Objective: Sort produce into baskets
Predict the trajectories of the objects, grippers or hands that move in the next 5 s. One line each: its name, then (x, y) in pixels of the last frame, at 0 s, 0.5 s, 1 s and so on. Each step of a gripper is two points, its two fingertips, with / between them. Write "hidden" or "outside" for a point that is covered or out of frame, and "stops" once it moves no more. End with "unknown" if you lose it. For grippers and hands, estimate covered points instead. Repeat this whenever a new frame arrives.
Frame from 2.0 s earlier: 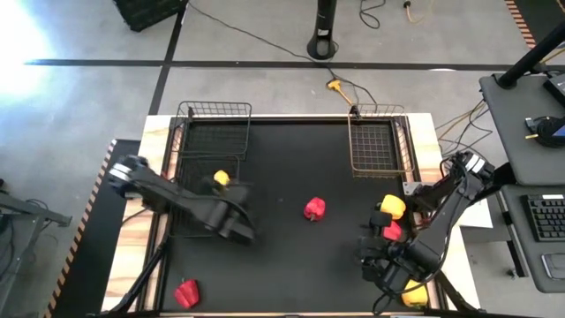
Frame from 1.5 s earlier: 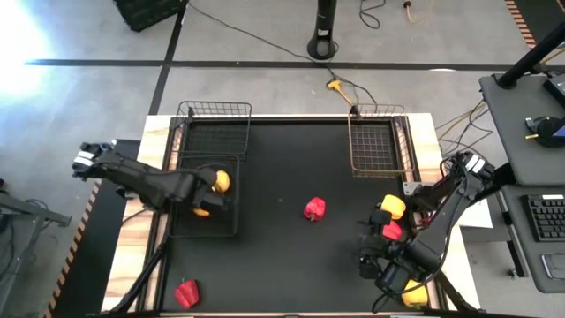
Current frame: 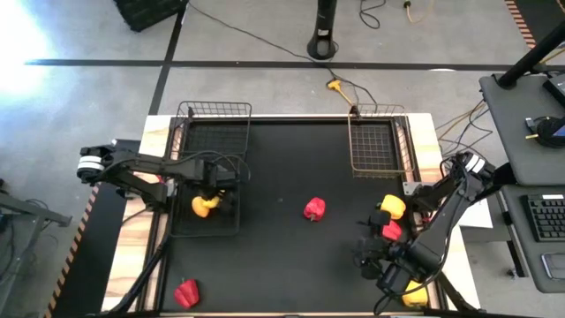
left gripper: (209, 193)/(216, 207) (212, 189)/(221, 207) (213, 180)/(222, 200) (215, 157)/(223, 178) (242, 147)/(249, 171) (273, 154)/(279, 180) (303, 161)/(308, 189) (312, 165)/(313, 196) stops
right gripper: (352, 251)/(357, 222) (354, 236)/(355, 210) (365, 220)/(365, 193) (370, 213)/(372, 185) (372, 210)/(377, 183) (374, 208)/(382, 181) (378, 206)/(389, 178) (392, 196)/(394, 169) (400, 187)/(397, 162) stops

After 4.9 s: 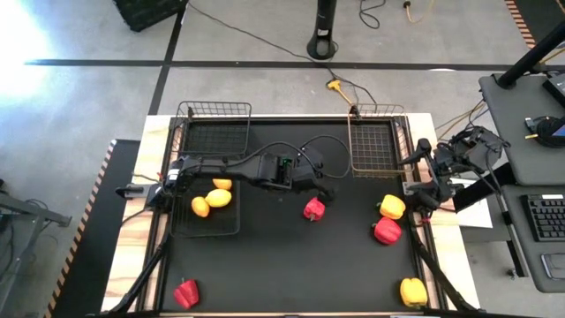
left gripper: (313, 167)/(313, 198) (313, 167)/(313, 198) (313, 167)/(313, 198) (313, 167)/(313, 198) (314, 168)/(314, 199) (317, 181)/(314, 213) (318, 196)/(310, 229) (319, 204)/(309, 236) (322, 206)/(313, 238) (324, 206)/(314, 238) (323, 201)/(315, 232)
right gripper: (403, 187)/(398, 163) (406, 193)/(400, 168) (407, 194)/(402, 167) (402, 200)/(396, 177) (381, 219)/(381, 197) (376, 233)/(375, 209) (376, 240)/(376, 213) (374, 244)/(375, 216) (374, 245)/(377, 219) (376, 244)/(380, 221) (377, 240)/(380, 218)

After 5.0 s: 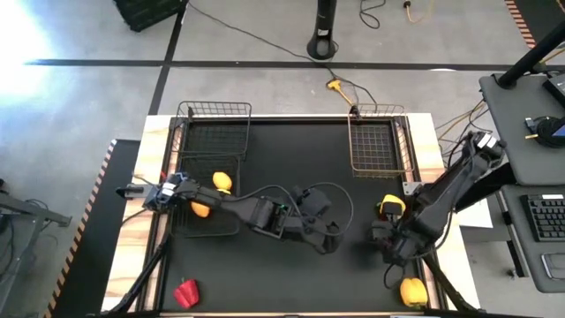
red bell pepper: hidden (375, 213) (367, 172) (372, 158) (377, 143) (381, 133) (380, 142) (380, 146) (380, 153) stops
left gripper: (323, 201)/(315, 232) (324, 178)/(318, 211) (314, 170)/(309, 203) (307, 170)/(300, 204) (300, 170)/(291, 205) (293, 172)/(283, 208) (290, 181)/(278, 216) (290, 182)/(280, 219) (288, 184)/(281, 223) (284, 188)/(279, 227) (274, 192)/(286, 229)
right gripper: (377, 240)/(380, 218) (372, 224)/(375, 201) (364, 184)/(366, 162) (368, 169)/(372, 147) (371, 153)/(377, 133) (374, 143)/(381, 124) (372, 151)/(380, 132) (370, 153)/(381, 135) (365, 153)/(384, 135) (365, 168)/(376, 143) (353, 199)/(346, 175)

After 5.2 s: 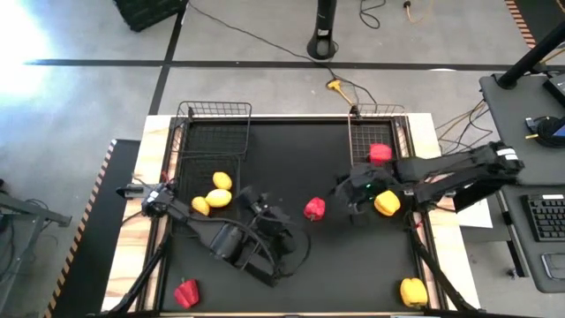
red bell pepper: (314, 209) (314, 209) (315, 210) (318, 212) hidden (342, 143) (372, 119) (373, 136) stops
left gripper: (269, 194)/(290, 230) (269, 192)/(291, 229) (269, 192)/(291, 229) (269, 192)/(291, 229) (269, 192)/(291, 229) (273, 185)/(291, 208) (318, 201)/(325, 242) (326, 204)/(329, 237) (314, 201)/(318, 233) (303, 199)/(306, 229) (296, 197)/(300, 226)
right gripper: (346, 212)/(332, 190) (328, 224)/(316, 199) (323, 224)/(310, 200) (324, 222)/(312, 202) (324, 217)/(313, 199) (345, 155)/(340, 133) (367, 131)/(373, 110) (366, 146)/(376, 126) stops

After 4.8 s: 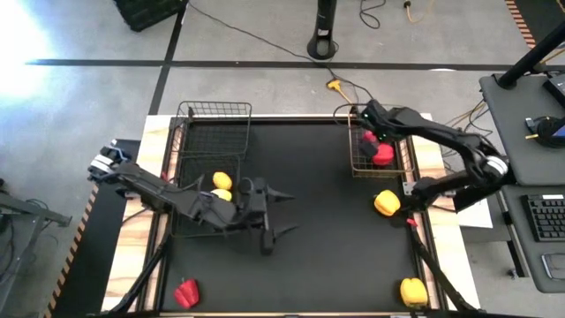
left gripper: (296, 197)/(299, 226) (297, 197)/(301, 225) (280, 223)/(271, 250) (263, 249)/(241, 274) (251, 275)/(223, 291) (230, 283)/(203, 281) (219, 288)/(192, 282) (211, 294)/(182, 286) (203, 299)/(172, 290) (202, 298)/(171, 290) (199, 297)/(171, 291)
right gripper: (363, 148)/(379, 128) (369, 148)/(376, 122) (356, 163)/(356, 137) (343, 178)/(335, 153) (361, 204)/(338, 180) (368, 232)/(342, 211) (366, 240)/(342, 219) (362, 242)/(341, 222) stops

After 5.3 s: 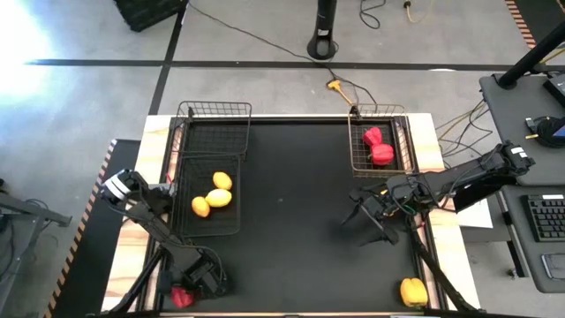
red bell pepper: (183, 293) (192, 291) (222, 287) (263, 274) (285, 257) (285, 258) (287, 259) (292, 254) (313, 227) (318, 220) (317, 221)
left gripper: (195, 296)/(171, 291) (204, 294)/(181, 288) (232, 290)/(210, 284) (273, 277)/(253, 268) (295, 260)/(276, 249) (293, 264)/(277, 250) (292, 269)/(279, 251) (299, 262)/(283, 246) (316, 238)/(308, 216) (321, 232)/(315, 209) (320, 232)/(313, 210)
right gripper: (359, 245)/(341, 224) (359, 245)/(341, 224) (359, 245)/(341, 224) (361, 245)/(346, 223) (363, 245)/(354, 221) (361, 244)/(352, 219) (359, 241)/(346, 220) (359, 241)/(345, 221) (356, 241)/(342, 221) (345, 231)/(336, 203) (328, 235)/(321, 207)

